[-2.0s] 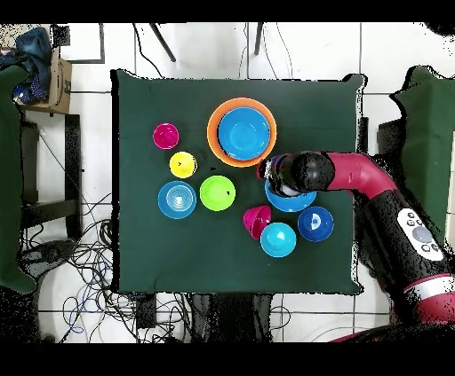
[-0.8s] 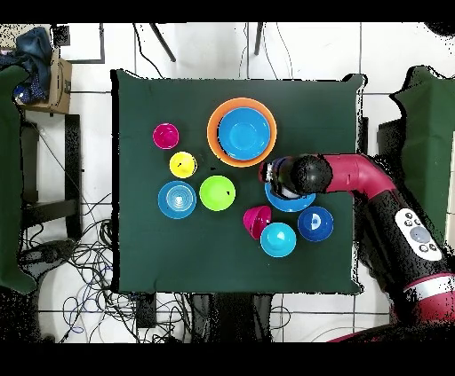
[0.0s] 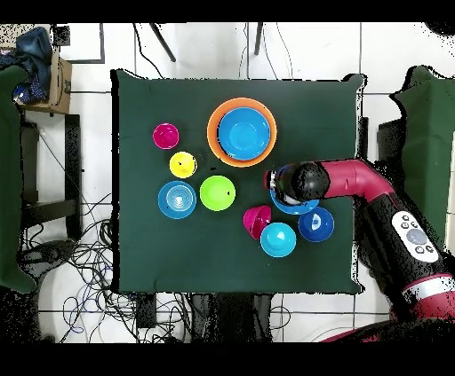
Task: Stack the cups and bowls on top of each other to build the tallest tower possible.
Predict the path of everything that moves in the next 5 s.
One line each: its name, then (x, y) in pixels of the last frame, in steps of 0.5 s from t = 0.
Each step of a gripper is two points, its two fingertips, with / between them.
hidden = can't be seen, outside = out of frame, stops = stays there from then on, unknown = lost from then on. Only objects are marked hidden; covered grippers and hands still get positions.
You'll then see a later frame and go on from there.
blue bowl: (294, 189) (301, 190) (306, 190) (309, 191) (315, 190) (321, 193) (318, 191) (314, 184) (309, 172) (308, 158) (299, 140)
gripper: (269, 180)/(281, 180) (272, 189)/(284, 189) (278, 188)/(283, 188) (279, 188)/(285, 188) (293, 187)/(293, 187) (299, 192)/(299, 192) (296, 190)/(296, 190) (289, 183)/(289, 183) (286, 169)/(286, 169) (285, 150)/(285, 150) (273, 133)/(273, 133)

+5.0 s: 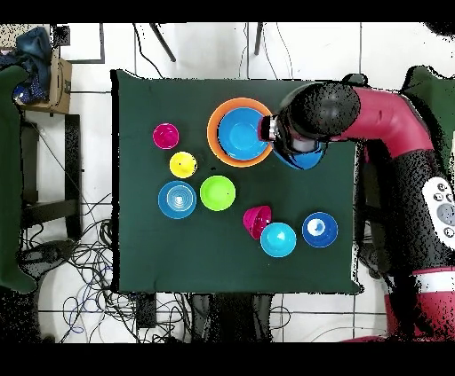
blue bowl: (299, 140) (285, 125) (277, 123) (274, 127) (270, 132) (257, 133) (249, 136) (245, 133) (245, 133) (245, 133) hidden
gripper: (273, 133)/(273, 133) (258, 117)/(258, 117) (248, 118)/(248, 118) (249, 123)/(249, 123) (244, 128)/(244, 128) (234, 128)/(234, 128) (223, 132)/(232, 133) (217, 139)/(231, 139) (220, 136)/(234, 137) (213, 140)/(229, 141) (202, 157)/(218, 157)

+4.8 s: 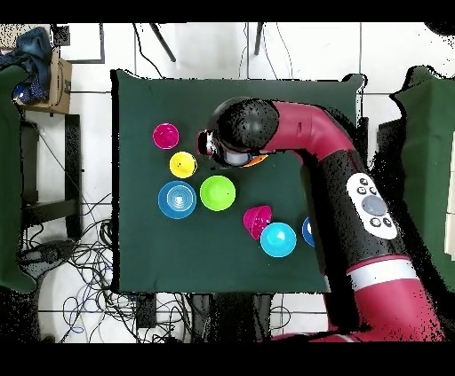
gripper: (211, 144)/(226, 145) (197, 162)/(213, 162) (190, 169)/(206, 168) (189, 173)/(203, 170) (195, 181)/(208, 178) (203, 189)/(215, 186) (205, 195)/(218, 191) (205, 197)/(218, 194) (205, 196)/(217, 193) (206, 189)/(218, 186) (206, 181)/(219, 178)

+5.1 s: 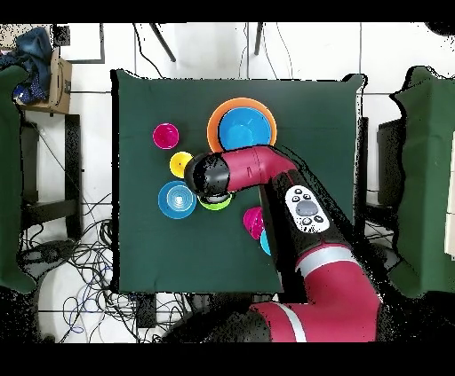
translucent blue cup: (177, 199) (177, 199) (177, 199) (177, 199) (177, 199) (174, 202) (177, 209) (182, 209) (187, 207) (193, 195) (201, 180)
green cup: (215, 192) (216, 193) (216, 193) (216, 193) (216, 193) (211, 196) (204, 199) (213, 206) (217, 203) (215, 199) (216, 193)
gripper: (206, 181)/(219, 178) (200, 183)/(213, 180) (191, 184)/(204, 180) (187, 186)/(200, 183) (185, 193)/(198, 189) (185, 202)/(197, 198) (191, 202)/(196, 200) (196, 199)/(196, 199) (201, 197)/(201, 197) (210, 187)/(210, 187) (224, 176)/(224, 176)

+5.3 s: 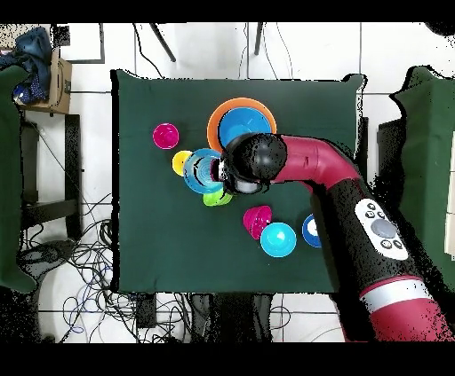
translucent blue cup: (205, 171) (203, 170) (218, 164) (237, 155) (249, 143) (251, 135) (248, 130) (246, 128) (247, 124) (249, 116) (246, 114)
gripper: (226, 173)/(226, 173) (226, 170)/(226, 170) (246, 165)/(246, 165) (267, 153)/(267, 153) (273, 141)/(273, 141) (270, 138)/(270, 138) (265, 133)/(265, 133) (265, 131)/(265, 131) (268, 126)/(268, 126) (267, 119)/(267, 119) (263, 118)/(265, 118)

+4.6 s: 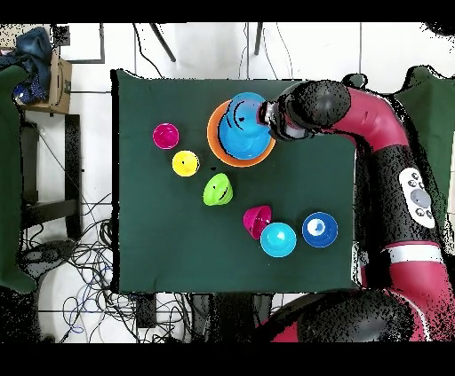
translucent blue cup: (248, 115) (246, 114) (245, 130) (245, 133) stops
gripper: (266, 119)/(266, 119) (262, 117)/(266, 118) (260, 115)/(274, 119) (263, 115)/(277, 118) (254, 136)/(269, 138) (238, 161)/(254, 161) (232, 162)/(248, 161) (229, 165)/(244, 162) (224, 170)/(239, 168) (219, 172)/(234, 170) (216, 181)/(229, 177)

